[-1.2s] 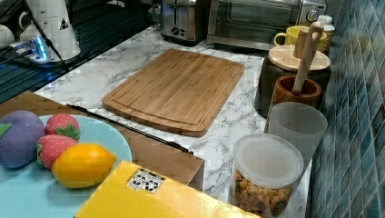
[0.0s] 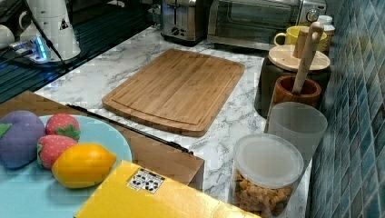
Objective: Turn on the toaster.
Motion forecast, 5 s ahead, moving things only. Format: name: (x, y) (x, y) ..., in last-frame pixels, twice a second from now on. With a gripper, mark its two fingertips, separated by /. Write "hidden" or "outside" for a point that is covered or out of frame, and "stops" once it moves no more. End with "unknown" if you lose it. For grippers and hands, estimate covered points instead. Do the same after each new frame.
toaster lever: (173, 5) (173, 5) (173, 5) (173, 5) (173, 5) (173, 5) (173, 5) (173, 5) (173, 9) (173, 17) (173, 19)
robot gripper: outside outside outside outside outside outside outside outside (171, 7)/(175, 7) (171, 15)/(175, 15) (171, 17)/(176, 17)

